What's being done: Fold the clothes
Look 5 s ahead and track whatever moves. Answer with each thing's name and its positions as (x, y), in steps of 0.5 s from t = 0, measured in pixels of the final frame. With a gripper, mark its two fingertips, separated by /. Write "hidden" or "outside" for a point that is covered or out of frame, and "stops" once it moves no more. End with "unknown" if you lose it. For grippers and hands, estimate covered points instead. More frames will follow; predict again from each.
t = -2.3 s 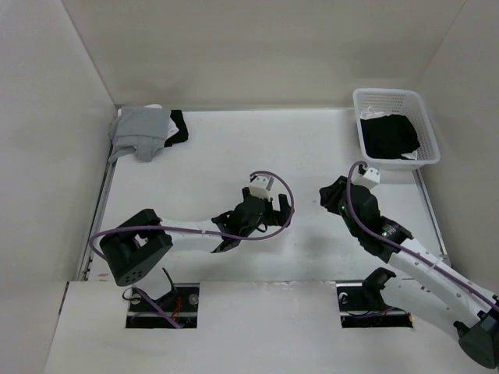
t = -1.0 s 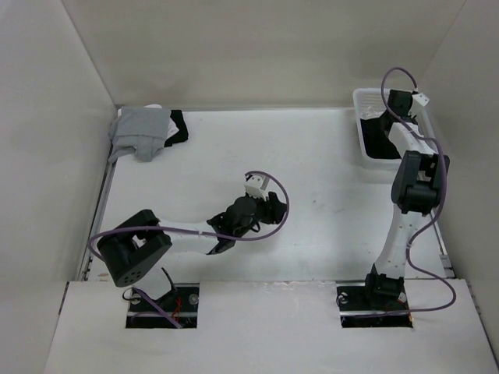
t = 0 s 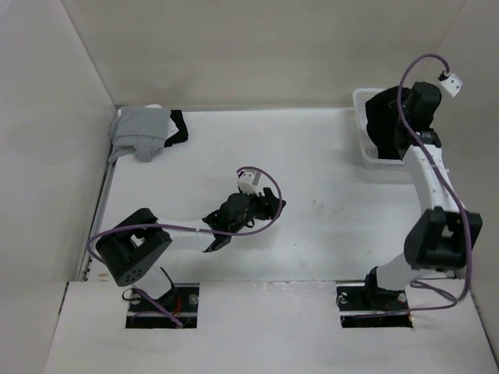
black tank top: (388, 122) (326, 173) (287, 222) (287, 223) (289, 216) (273, 190) (267, 198) (265, 219) (261, 228) (260, 224) (260, 203)
robot's left gripper: (269, 197)/(284, 201) (230, 171)/(247, 168) (210, 182)/(226, 176) (250, 206)/(264, 206) (253, 191)/(269, 189) (260, 181)/(262, 181) (243, 171)/(246, 172) (234, 193)/(244, 195) (221, 203)/(231, 202) (219, 216)/(232, 213) (223, 176)/(225, 176)
robot's right gripper: (402, 95)/(402, 95) (367, 103)/(367, 103) (289, 179)/(298, 182) (304, 213)/(313, 217) (303, 208)/(315, 211) (302, 193)/(302, 193) (306, 186)/(306, 186) (293, 203)/(293, 203) (291, 208)/(298, 209) (300, 231)/(310, 234) (300, 201)/(300, 201)

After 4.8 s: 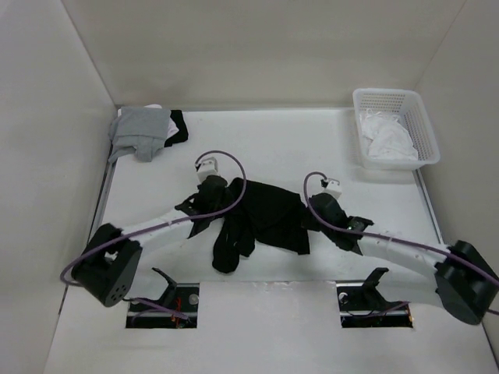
black tank top: (259, 218) (257, 183) (240, 199) (254, 189) (254, 189) (254, 189) (252, 193) (249, 197) (248, 197) (245, 200) (242, 203)
robot's left gripper: (226, 193)/(228, 192) (189, 139)/(192, 138) (219, 126)/(230, 124) (224, 147)/(229, 147) (200, 191)/(207, 186) (205, 184)/(209, 181) (205, 181)/(207, 180) (200, 197)/(202, 196) (201, 194)/(203, 193) (186, 180)/(188, 179) (193, 182)/(195, 180)
robot's right gripper: (300, 215)/(300, 215) (319, 209)/(319, 209) (300, 222)/(300, 222) (304, 200)/(304, 200) (295, 216)/(295, 216) (295, 220)/(298, 220) (297, 242)/(305, 243) (308, 249)/(317, 252) (315, 234)/(315, 234) (289, 234)/(301, 233) (296, 222)/(308, 225)

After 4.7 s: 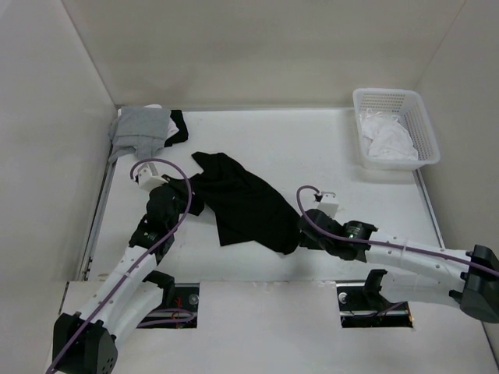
black tank top: (242, 203) (242, 203) (242, 203) (242, 203) (242, 203) (242, 203) (245, 203) (243, 202) (238, 200) (270, 157) (282, 181)
robot's left gripper: (186, 180)/(187, 179) (195, 182)/(197, 181) (190, 180)/(191, 179) (192, 181)/(193, 179) (193, 181)/(195, 180) (193, 181)/(195, 180) (198, 181)/(200, 180) (134, 121)/(135, 120) (175, 129)/(177, 128) (215, 74)/(217, 72) (191, 152)/(199, 140)
robot's right gripper: (300, 236)/(309, 237) (294, 219)/(302, 221) (278, 192)/(290, 194) (292, 233)/(295, 234) (294, 247)/(299, 248) (287, 244)/(294, 245) (293, 227)/(293, 227) (368, 162)/(368, 162) (315, 136)/(315, 136) (281, 135)/(281, 135) (219, 264)/(226, 259)

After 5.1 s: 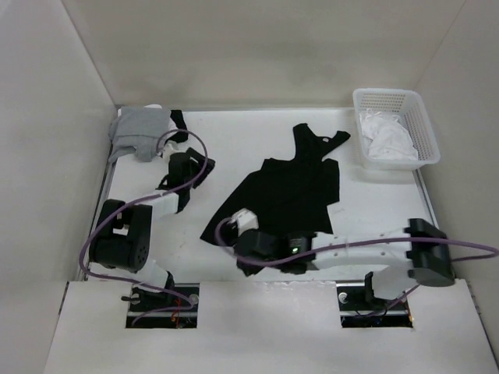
black tank top: (284, 195) (284, 195) (284, 195) (284, 195) (284, 195) (280, 194) (275, 193) (274, 193) (274, 193) (274, 192) (262, 171)
robot's left gripper: (203, 171)/(213, 161) (210, 198)/(218, 195) (193, 233)/(204, 228) (196, 235)/(205, 231) (201, 234)/(203, 233) (194, 205)/(196, 204) (182, 199)/(184, 198) (190, 202)/(192, 201) (191, 201)/(193, 200) (193, 200)/(195, 199) (156, 127)/(157, 127)
robot's right gripper: (238, 262)/(243, 258) (295, 201)/(298, 202) (294, 205)/(298, 206) (294, 207)/(298, 208) (293, 207)/(297, 207) (305, 212)/(311, 214) (311, 238)/(319, 241) (306, 238)/(312, 241) (302, 242)/(306, 243) (308, 240)/(308, 240) (359, 167)/(359, 167)

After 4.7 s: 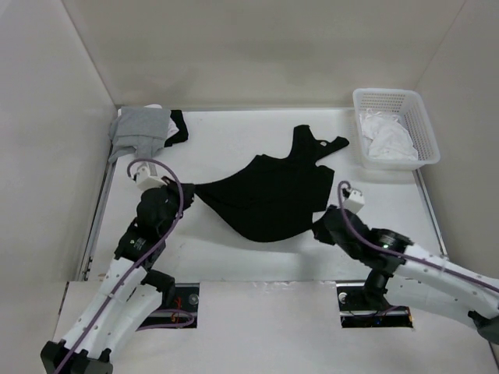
black tank top: (274, 189) (251, 155) (246, 190) (246, 186) (246, 181) (246, 176) (240, 202) (240, 182) (242, 169) stops
robot's left gripper: (190, 184)/(192, 183) (99, 109)/(100, 108) (165, 102)/(167, 100) (154, 48)/(155, 46) (147, 45)/(148, 43) (161, 177)/(162, 176) (162, 196)/(163, 194) (169, 141)/(171, 140) (184, 118)/(188, 113) (190, 171)/(197, 165) (173, 205)/(181, 194)
robot's right gripper: (311, 224)/(311, 224) (386, 136)/(386, 136) (327, 107)/(327, 107) (318, 31)/(318, 31) (324, 66)/(324, 66) (301, 217)/(301, 217) (305, 253)/(305, 253) (312, 166)/(312, 166) (303, 130)/(306, 132) (290, 185)/(291, 185) (295, 205)/(302, 207)

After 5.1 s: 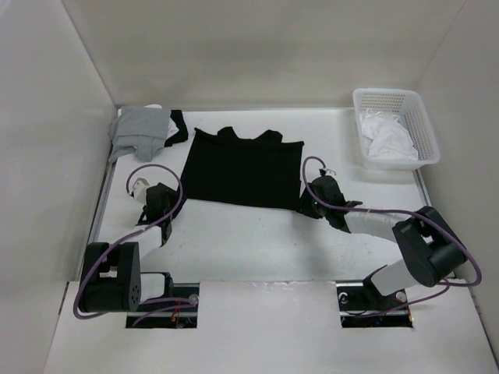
black tank top: (242, 169) (242, 169) (242, 169) (244, 176) (242, 206) (250, 221) (255, 221) (254, 219) stops
robot's left gripper: (173, 204)/(181, 194) (177, 199)/(180, 194) (180, 195)/(181, 193) (177, 183)/(178, 181) (149, 157)/(151, 156) (171, 167)/(172, 165) (199, 156)/(200, 155) (185, 168)/(186, 167) (182, 196)/(183, 195) (187, 233)/(189, 231) (194, 225)/(199, 220)
robot's right gripper: (295, 206)/(301, 208) (295, 206)/(298, 207) (296, 205)/(298, 206) (302, 202)/(302, 202) (332, 197)/(332, 197) (330, 190)/(330, 190) (319, 162)/(319, 162) (319, 184)/(319, 184) (319, 217)/(319, 217) (326, 220)/(327, 221) (315, 214)/(323, 220)

